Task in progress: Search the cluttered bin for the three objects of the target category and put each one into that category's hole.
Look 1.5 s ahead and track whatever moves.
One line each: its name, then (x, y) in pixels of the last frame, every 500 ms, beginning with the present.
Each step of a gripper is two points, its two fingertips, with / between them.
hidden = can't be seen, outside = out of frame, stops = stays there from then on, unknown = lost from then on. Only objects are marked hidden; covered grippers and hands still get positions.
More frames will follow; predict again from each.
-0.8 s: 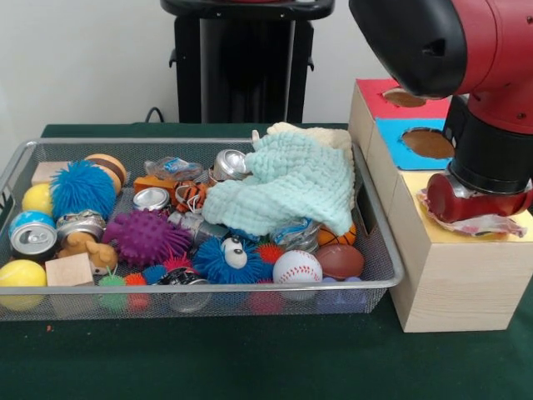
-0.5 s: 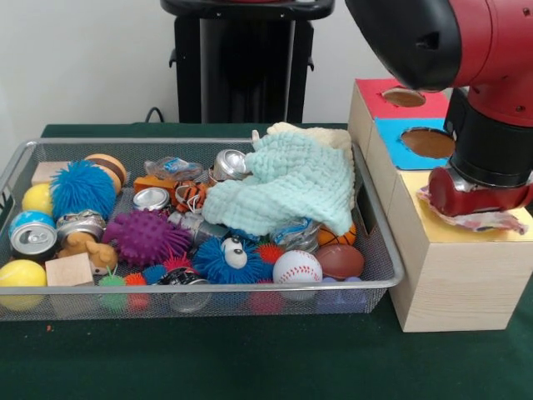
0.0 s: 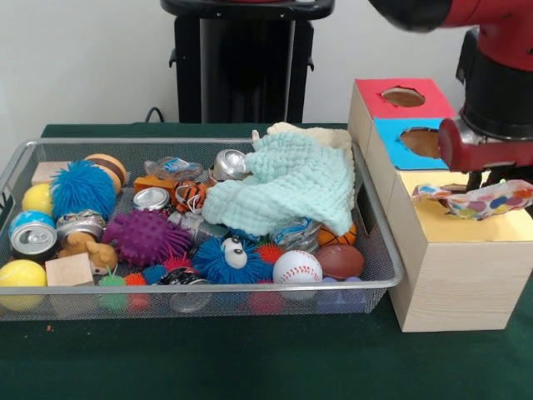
robot gripper: (471, 219)/(485, 218) (462, 188)/(478, 187) (381, 200)/(398, 200) (316, 217)/(333, 217)

